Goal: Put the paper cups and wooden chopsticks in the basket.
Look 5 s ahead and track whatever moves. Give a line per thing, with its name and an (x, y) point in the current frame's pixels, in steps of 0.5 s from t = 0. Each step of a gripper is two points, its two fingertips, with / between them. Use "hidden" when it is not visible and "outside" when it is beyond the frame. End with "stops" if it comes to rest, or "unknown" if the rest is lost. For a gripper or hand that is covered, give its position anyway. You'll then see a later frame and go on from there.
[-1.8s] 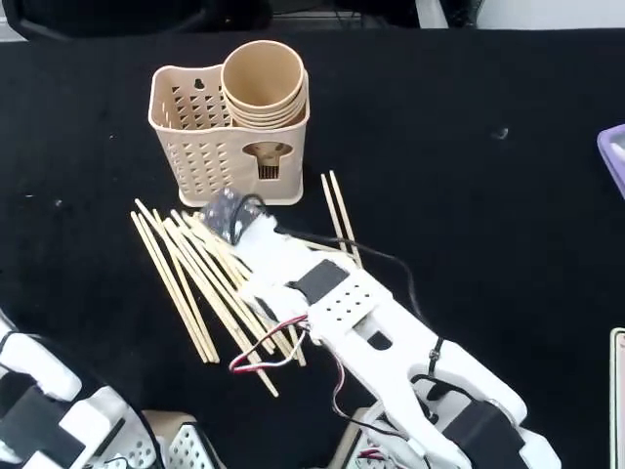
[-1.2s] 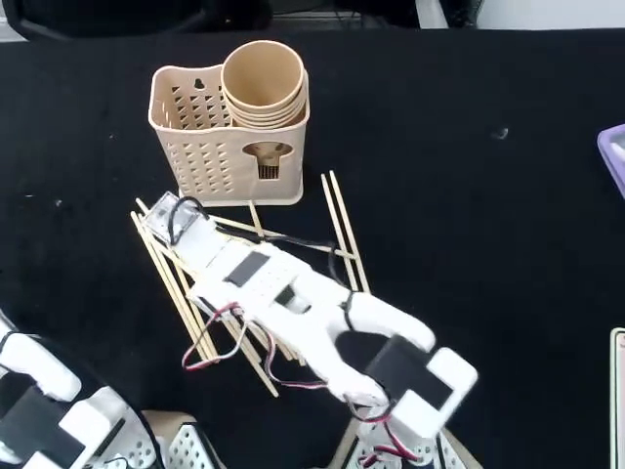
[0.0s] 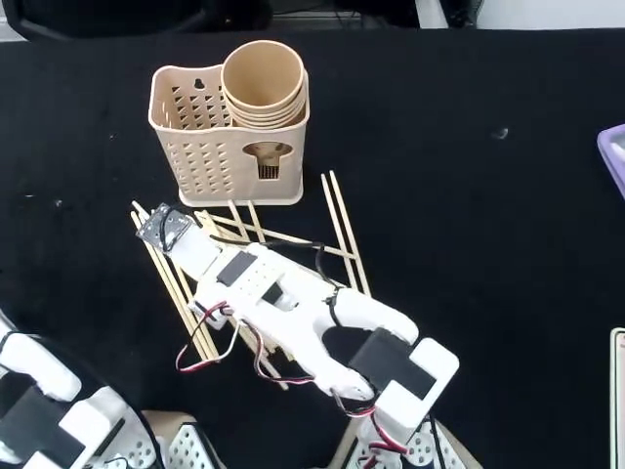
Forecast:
wooden chopstick: (186, 286) (175, 293) stops
wooden chopstick: (184, 265) (174, 283) (174, 289) (175, 295) (175, 299) (175, 301) (165, 322) (161, 332) stops
wooden chopstick: (232, 321) (229, 324) (231, 327) (232, 329) (233, 331) (231, 332) (220, 338) stops
wooden chopstick: (212, 290) (207, 296) (211, 301) (215, 307) (217, 310) (217, 312) (216, 322) stops
wooden chopstick: (218, 286) (211, 292) (214, 297) (216, 301) (218, 305) (218, 307) (216, 308) (217, 310) (215, 290) (211, 224) (195, 175)
wooden chopstick: (226, 279) (229, 280) (233, 281) (236, 281) (238, 281) (238, 281) (238, 281) (238, 281) (238, 281) (243, 281) (244, 281)
wooden chopstick: (235, 293) (231, 299) (231, 300) (231, 302) (231, 304) (231, 306) (232, 314) (234, 320) stops
wooden chopstick: (234, 277) (223, 287) (223, 291) (223, 294) (223, 297) (223, 298) (221, 301) (220, 305) (220, 289) (221, 241) (227, 216)
right gripper: (208, 300)/(234, 269) (210, 303)/(223, 285) (209, 304)/(222, 287) (208, 306)/(220, 288) (209, 310)/(222, 289) (210, 317)/(229, 289) (209, 320)/(225, 293) (212, 315)/(220, 302) (221, 298)/(227, 290) (226, 239)/(233, 232) (213, 197)/(223, 187)

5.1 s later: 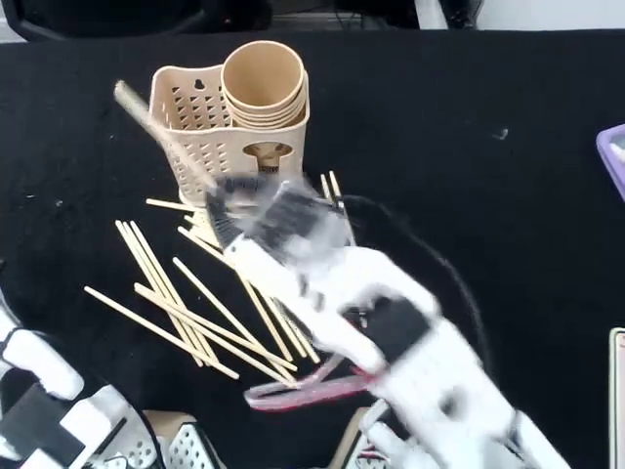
wooden chopstick: (191, 167) (240, 274) (246, 281) (249, 289) (244, 297) (239, 305) (237, 308) (238, 308) (240, 303) (235, 302) (216, 226)
wooden chopstick: (244, 281) (246, 282) (248, 283) (249, 284) (247, 287) (245, 290) (244, 291) (244, 292) (232, 293) (224, 292) (199, 210)
right gripper: (209, 190)/(221, 180) (244, 283)/(268, 256) (244, 287)/(268, 260) (243, 292)/(268, 265) (239, 298)/(263, 271) (235, 305)/(258, 276) (232, 308)/(255, 279) (232, 308)/(253, 282) (233, 304)/(242, 293) (232, 304)/(238, 296) (225, 239)/(231, 232)

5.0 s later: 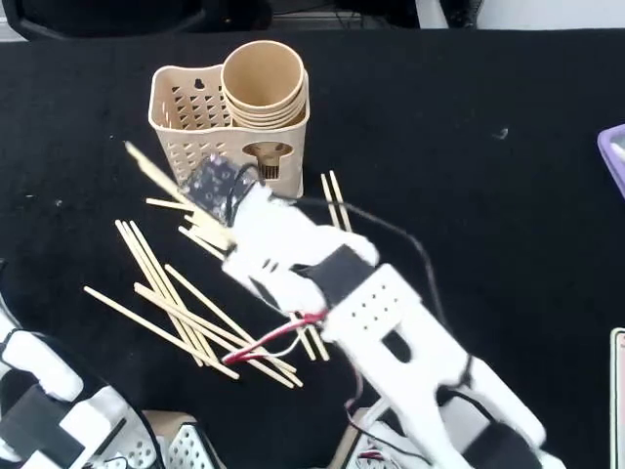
wooden chopstick: (216, 226) (164, 121) (139, 58) (156, 38) (159, 59) (165, 74) (184, 126) stops
wooden chopstick: (199, 210) (155, 107) (131, 47) (150, 28) (153, 49) (160, 63) (187, 113) stops
wooden chopstick: (345, 251) (345, 251) (345, 251) (345, 251) (345, 251) (345, 251) (345, 251) (345, 251) (345, 251) (346, 251) (356, 244)
right gripper: (225, 239)/(231, 232) (182, 149)/(189, 140) (138, 65)/(146, 58) (149, 39)/(158, 32) (150, 57)/(158, 49) (151, 60)/(163, 50) (163, 74)/(192, 54) (234, 128)/(266, 109) (336, 224)/(367, 209) (335, 247)/(361, 235) (354, 241)/(362, 235)

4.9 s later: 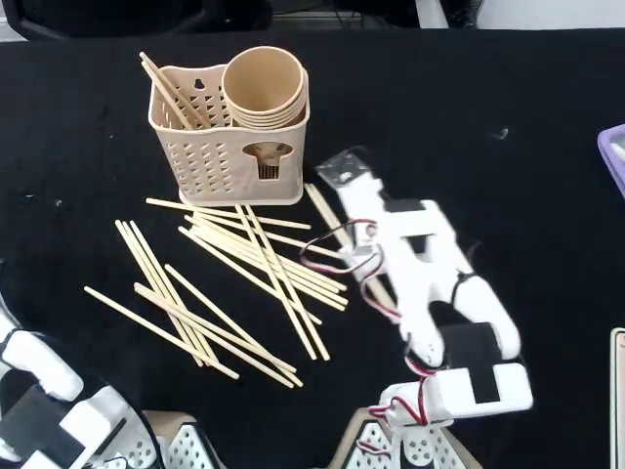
wooden chopstick: (159, 293) (159, 293) (159, 293) (159, 293) (159, 293) (159, 293) (159, 293) (159, 293) (153, 298) (128, 319) (128, 319)
wooden chopstick: (167, 293) (167, 293) (167, 293) (167, 293) (167, 293) (167, 293) (167, 293) (167, 293) (162, 298) (140, 318) (140, 318)
wooden chopstick: (175, 293) (175, 293) (175, 293) (175, 293) (175, 293) (175, 293) (175, 293) (175, 293) (171, 297) (153, 312) (153, 312)
wooden chopstick: (215, 338) (215, 338) (215, 338) (215, 338) (215, 338) (215, 338) (215, 338) (215, 338) (214, 333) (214, 302) (211, 225)
wooden chopstick: (216, 326) (216, 326) (216, 326) (216, 326) (216, 326) (216, 326) (216, 326) (216, 326) (215, 323) (216, 298) (213, 221)
wooden chopstick: (351, 253) (378, 209) (322, 156) (218, 93) (168, 71) (171, 87) (191, 106) stops
wooden chopstick: (356, 251) (384, 208) (328, 155) (224, 91) (173, 68) (186, 87) (224, 109) stops
right gripper: (347, 247)/(355, 241) (382, 218)/(390, 212) (330, 181)/(341, 175) (227, 124)/(238, 115) (173, 91)/(183, 82) (162, 84)/(179, 70) (197, 159)/(224, 133) (223, 312)/(246, 281) (202, 336)/(217, 312) (215, 308)/(222, 298) (225, 244)/(233, 234)

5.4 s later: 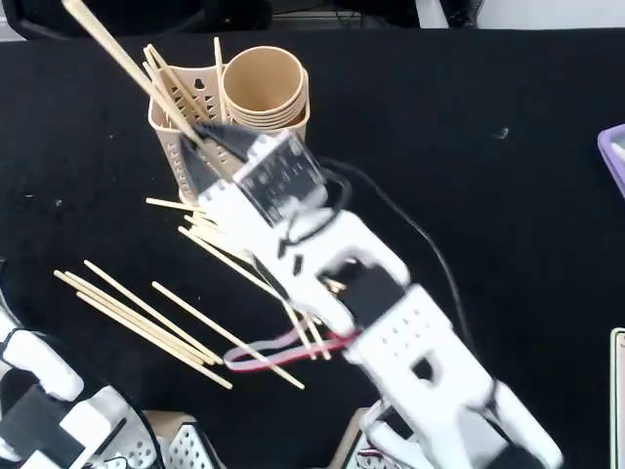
wooden chopstick: (128, 319) (128, 319) (128, 319) (128, 319) (128, 319) (128, 319) (128, 319) (132, 317) (142, 312) (151, 307) (153, 306)
wooden chopstick: (140, 318) (140, 318) (140, 318) (140, 318) (140, 318) (140, 318) (140, 318) (143, 315) (153, 310) (162, 305) (164, 304)
wooden chopstick: (153, 312) (153, 312) (153, 312) (153, 312) (153, 312) (153, 312) (153, 312) (161, 305) (182, 287) (202, 270) (203, 264)
wooden chopstick: (154, 341) (154, 341) (154, 341) (154, 341) (154, 341) (154, 341) (154, 341) (168, 333) (201, 315) (235, 296) (240, 292)
wooden chopstick: (156, 100) (169, 66) (177, 42) (172, 75) (180, 135) stops
wooden chopstick: (159, 96) (172, 63) (180, 40) (178, 68) (190, 110) stops
right gripper: (184, 134)/(193, 124) (175, 75)/(186, 68) (167, 32)/(179, 27) (162, 48)/(182, 38) (194, 89)/(224, 72) (222, 231)/(248, 204) (186, 350)/(203, 315) (184, 352)/(199, 319) (218, 329)/(230, 304) (251, 306)/(261, 289) (227, 294)/(241, 275)

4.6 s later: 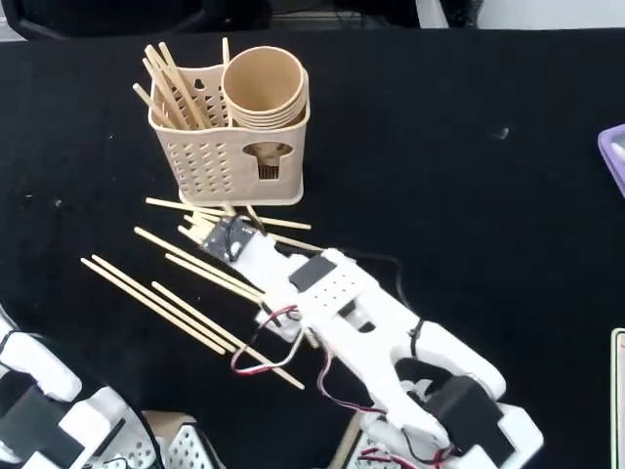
wooden chopstick: (206, 267) (203, 263) (198, 273) (194, 280) (194, 280) (194, 280) (194, 280) (190, 288) (185, 282) (185, 285) (190, 294)
wooden chopstick: (241, 292) (240, 292) (238, 301) (236, 307) (236, 307) (236, 307) (236, 307) (233, 312) (239, 304) (233, 266) (220, 214)
right gripper: (258, 302)/(268, 286) (220, 292)/(234, 272) (214, 290)/(230, 267) (217, 296)/(236, 268) (204, 300)/(223, 272) (202, 300)/(221, 272) (198, 309)/(216, 279) (195, 307)/(207, 288) (202, 298)/(211, 284) (210, 263)/(218, 253) (217, 219)/(225, 210)

